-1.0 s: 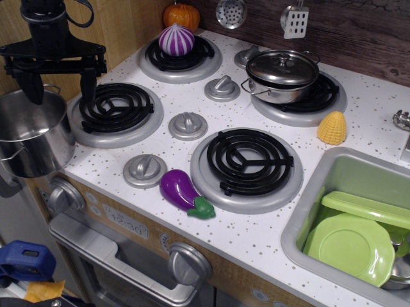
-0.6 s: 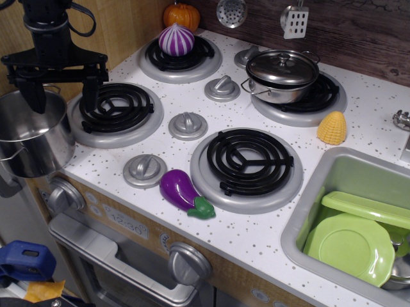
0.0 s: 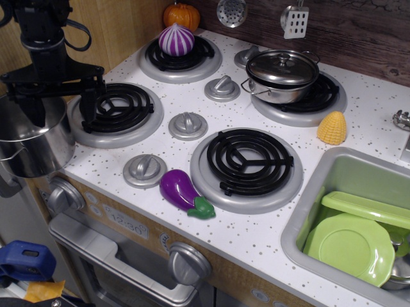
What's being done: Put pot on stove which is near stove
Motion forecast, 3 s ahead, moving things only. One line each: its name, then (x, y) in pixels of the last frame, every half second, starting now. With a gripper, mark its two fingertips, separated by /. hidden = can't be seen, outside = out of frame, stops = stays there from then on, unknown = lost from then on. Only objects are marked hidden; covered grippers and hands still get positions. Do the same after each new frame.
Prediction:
tall open steel pot: (33, 132) (32, 134) (27, 145) (34, 123) (59, 107) (85, 88) (107, 82)
black robot gripper: (40, 127)/(89, 122) (43, 140)/(86, 136) (51, 143)/(70, 146) (63, 124)/(80, 127) (90, 111)/(107, 114) (113, 93)/(128, 96) (131, 87)/(147, 90)

